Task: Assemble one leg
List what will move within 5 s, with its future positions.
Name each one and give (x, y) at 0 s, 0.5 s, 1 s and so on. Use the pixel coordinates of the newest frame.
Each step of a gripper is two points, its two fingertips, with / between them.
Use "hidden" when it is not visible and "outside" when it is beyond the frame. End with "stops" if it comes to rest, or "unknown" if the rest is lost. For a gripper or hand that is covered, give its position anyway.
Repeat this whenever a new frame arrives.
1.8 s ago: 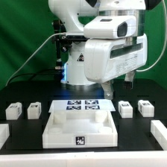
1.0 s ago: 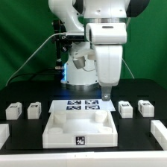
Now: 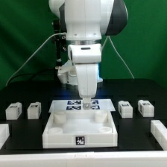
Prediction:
white square tabletop: (80, 129) (80, 129) (80, 129) (81, 130) (81, 130) (91, 133) (111, 139) (121, 141) (125, 140) stops
gripper: (86, 108)/(84, 100) (82, 119)/(81, 110) (81, 123)/(80, 114) (80, 119)/(80, 118) (80, 119)/(80, 118) (90, 121)/(90, 120) (106, 128)/(105, 127) (118, 129)/(118, 128) (118, 130)/(118, 127) (119, 133)/(116, 124) (119, 134)/(115, 123)

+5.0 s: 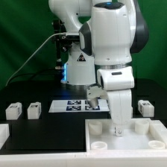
white table leg with markers: (146, 108) (146, 108) (146, 108) (146, 108) (146, 108) (146, 108) (146, 108) (146, 108) (146, 108) (146, 108) (148, 99)
gripper: (119, 134)/(115, 123) (121, 128)/(122, 118) (145, 111)/(160, 104) (145, 110)/(164, 104) (143, 107)/(163, 102) (144, 106)/(165, 104) (143, 108)/(164, 106) (138, 109)/(158, 108) (141, 109)/(155, 109) (144, 109)/(153, 109) (145, 103)/(154, 102)

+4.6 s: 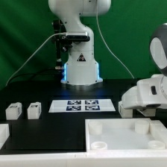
white table leg with markers: (146, 108) (148, 96) (150, 81) (158, 85) (146, 77) (150, 82) (166, 94) (159, 101) (156, 114) (157, 121) (158, 125)
gripper: (144, 109)/(153, 109) (145, 99)/(155, 98) (147, 80)/(158, 79) (152, 82)/(164, 81) (133, 65)/(145, 65) (137, 72)/(149, 71) (160, 86)/outside (154, 91)/(166, 89) (149, 106)/(162, 105) (150, 113)/(163, 111) (152, 120)/(164, 118)

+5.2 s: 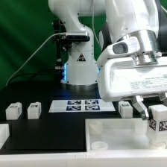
gripper: (151, 119)/(164, 118) (152, 119)/(164, 117) (150, 120)/(163, 118) (142, 121)/outside (142, 121)/outside (144, 122)/outside (146, 116)/outside (147, 116)/outside (146, 117)/outside (151, 120)/outside (151, 120)/(166, 118)

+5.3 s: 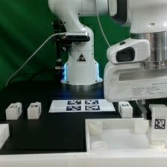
white table leg with markers: (158, 126) (158, 126) (158, 126) (157, 127) (157, 127) (157, 127) (156, 127) (154, 128) (151, 128) (153, 128) (153, 128)
gripper: (151, 119)/outside (156, 119)/outside (159, 121)/(166, 126) (158, 120)/(165, 128) (154, 116)/outside (146, 121)/outside (143, 131)/outside (149, 129)/(164, 129) (147, 129)/(159, 132) (153, 126)/(155, 132) (153, 124)/(156, 135)

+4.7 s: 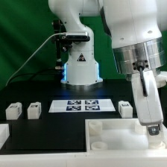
white table leg with markers: (154, 128) (152, 128) (151, 128) (151, 128) (152, 129) (154, 129) (157, 129) stops
gripper: (153, 126)/(154, 132) (153, 123)/(163, 135) (147, 125)/outside (139, 130)/outside (146, 130)/outside (151, 128)/(163, 131) (157, 129)/(160, 134) (156, 126)/(162, 137) (150, 123)/outside (144, 128)/outside (151, 128)/outside

